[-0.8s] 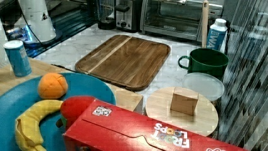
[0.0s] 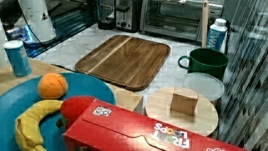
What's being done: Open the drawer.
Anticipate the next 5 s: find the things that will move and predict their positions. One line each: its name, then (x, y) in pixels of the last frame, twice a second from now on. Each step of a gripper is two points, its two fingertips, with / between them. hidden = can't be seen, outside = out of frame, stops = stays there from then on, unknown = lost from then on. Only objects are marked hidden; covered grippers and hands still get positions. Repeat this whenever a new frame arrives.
robot gripper: outside (112, 15)/(125, 11) (104, 35)/(118, 29) (101, 51)/(115, 44) (101, 64)/(114, 56) (101, 77)/(113, 68) (101, 80)/(113, 72) (99, 78)/(112, 69) (96, 76)/(111, 67) (98, 70)/(116, 63) (110, 63)/(126, 57)

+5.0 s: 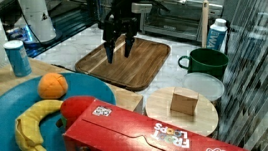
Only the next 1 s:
robot gripper: (110, 63)/(126, 57) (116, 55)/(131, 49) (118, 49)/(133, 44)

